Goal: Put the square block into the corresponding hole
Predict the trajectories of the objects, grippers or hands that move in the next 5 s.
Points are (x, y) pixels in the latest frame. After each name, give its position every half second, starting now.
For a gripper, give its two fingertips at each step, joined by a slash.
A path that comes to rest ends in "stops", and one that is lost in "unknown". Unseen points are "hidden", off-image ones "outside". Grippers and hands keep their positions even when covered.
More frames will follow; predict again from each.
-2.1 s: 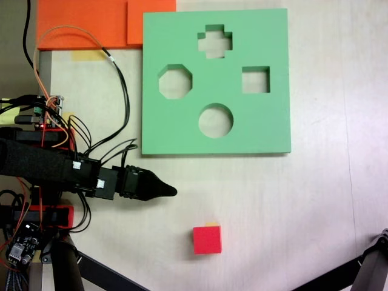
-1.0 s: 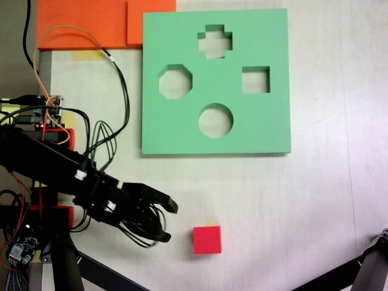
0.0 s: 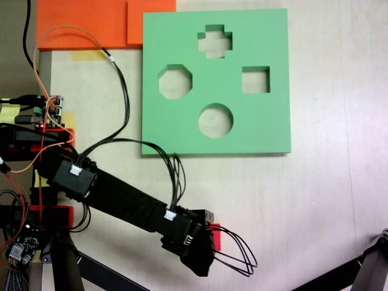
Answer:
red square block: (207, 239) (207, 239) (207, 237) (206, 224) (209, 197) (242, 116) (252, 78) (251, 70) (251, 72) (252, 74) (256, 75)
black robot gripper: (206, 220)/(204, 270) (207, 219)/(204, 267) (208, 217)/(206, 257) (208, 211)/(207, 239) (209, 183)/(209, 212) (237, 103)/(238, 133) (246, 65)/(246, 96) (244, 58)/(244, 89) (244, 60)/(245, 90) (244, 61)/(246, 91) (247, 62)/(249, 92)

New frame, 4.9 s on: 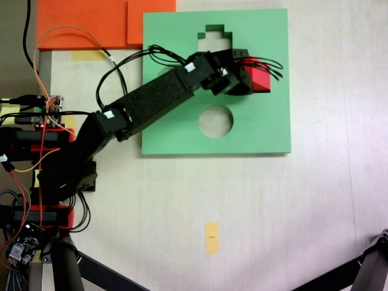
red square block: (255, 75) (260, 74) (242, 72) (230, 74) (230, 73) (233, 73) (240, 75) (252, 75) (263, 75) (267, 75) (267, 75)
black robot gripper: (246, 62)/(248, 92) (253, 62)/(254, 92) (235, 59)/(236, 90) (224, 60)/(225, 90) (225, 59)/(226, 89) (227, 60)/(230, 90) (232, 62)/(237, 92) (242, 62)/(249, 92) (246, 64)/(253, 95) (246, 65)/(256, 100) (247, 64)/(260, 105)

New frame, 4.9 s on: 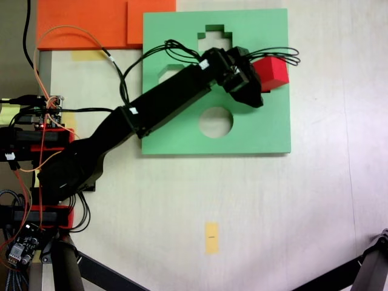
red square block: (267, 75) (267, 76) (267, 76) (267, 76) (268, 72) (259, 72) (264, 68) (270, 64) (263, 68) (249, 76) (232, 86)
black robot gripper: (246, 64)/(259, 105) (249, 63)/(263, 105) (254, 62)/(268, 104) (259, 62)/(274, 102) (260, 62)/(270, 90) (251, 60)/(261, 89) (254, 57)/(266, 86) (259, 52)/(272, 82) (253, 57)/(267, 86) (241, 64)/(256, 95) (223, 74)/(238, 106)

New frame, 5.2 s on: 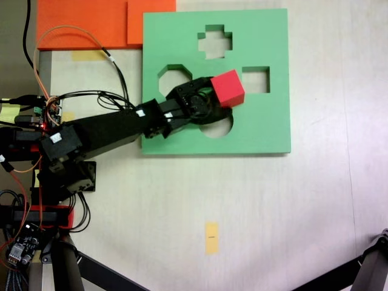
red square block: (228, 89) (227, 90) (224, 90) (234, 86) (248, 82) (254, 77) (258, 77) stops
black robot gripper: (217, 78)/(231, 110) (219, 76)/(231, 109) (218, 75)/(228, 108) (230, 71)/(239, 103) (247, 67)/(252, 97) (252, 64)/(257, 93) (241, 64)/(248, 110) (238, 140)/(253, 183) (221, 184)/(226, 194) (190, 184)/(191, 185) (178, 182)/(179, 183)

